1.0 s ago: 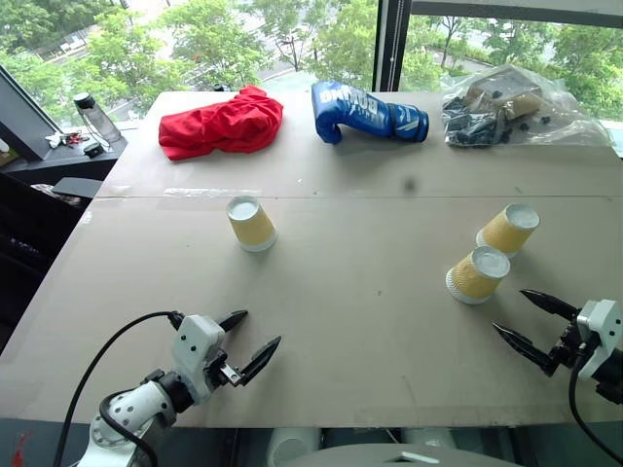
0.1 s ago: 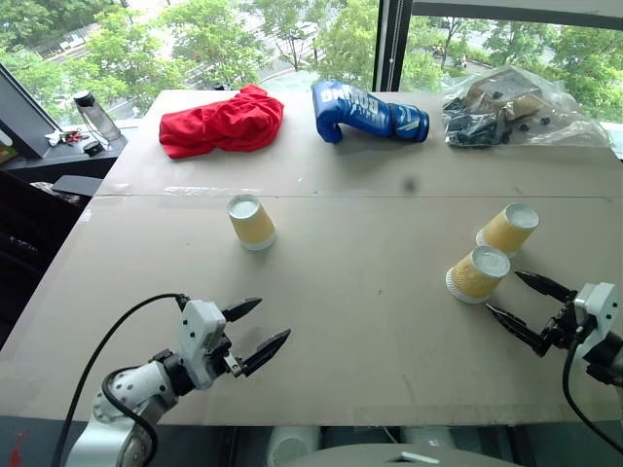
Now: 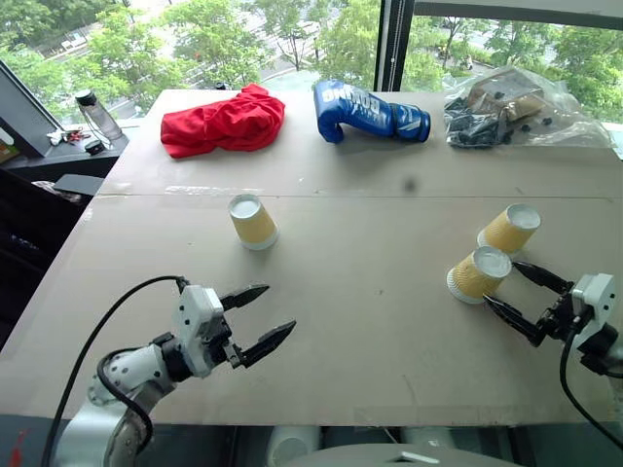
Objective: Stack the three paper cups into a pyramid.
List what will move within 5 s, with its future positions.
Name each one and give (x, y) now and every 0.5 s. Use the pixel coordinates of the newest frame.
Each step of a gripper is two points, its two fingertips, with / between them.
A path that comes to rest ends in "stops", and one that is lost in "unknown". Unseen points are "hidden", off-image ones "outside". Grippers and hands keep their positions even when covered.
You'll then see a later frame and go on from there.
yellow paper cup: (478, 274) (466, 266) (434, 245) (395, 240) (356, 235) stops
yellow paper cup: (507, 231) (502, 227) (497, 225) (497, 225) (497, 225) (497, 225) (494, 225) (406, 231) (396, 233) stops
left gripper: (270, 286)/(296, 321) (287, 268)/(307, 313) (296, 248)/(311, 301) (292, 228)/(307, 278) (287, 208)/(304, 255) (329, 197)/(341, 242) (325, 201)/(338, 247) (303, 218)/(316, 260) (276, 201)/(300, 233) (234, 183)/(273, 195) (228, 195)/(271, 202)
right gripper: (511, 262)/(483, 295) (490, 247)/(463, 273) (450, 220)/(424, 242) (434, 212)/(409, 241) (419, 203)/(393, 240) (528, 190)/(483, 211) (512, 198)/(480, 208) (420, 202)/(391, 220) (415, 191)/(388, 221) (431, 177)/(407, 218) (428, 181)/(409, 229)

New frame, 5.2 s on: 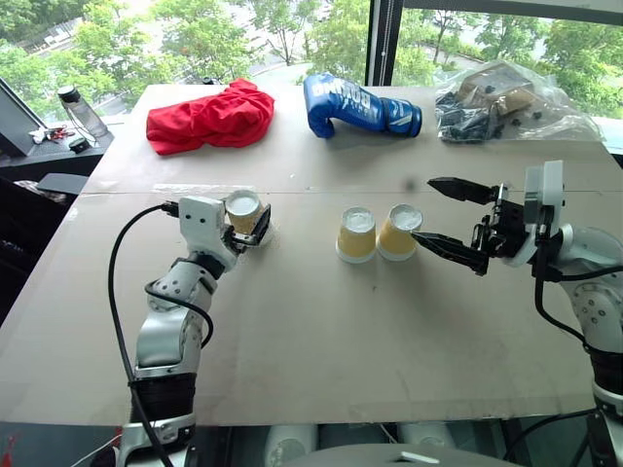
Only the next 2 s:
yellow paper cup: (248, 219) (299, 199) (372, 183) (385, 199) (386, 200)
left gripper: (226, 199)/(270, 204) (282, 175)/(314, 185) (364, 151)/(390, 174) (381, 162)/(405, 192) (381, 145)/(405, 182)
right gripper: (426, 182)/(410, 233) (446, 189)/(427, 236) (475, 197)/(452, 241) (479, 205)/(456, 248) (481, 205)/(457, 248)

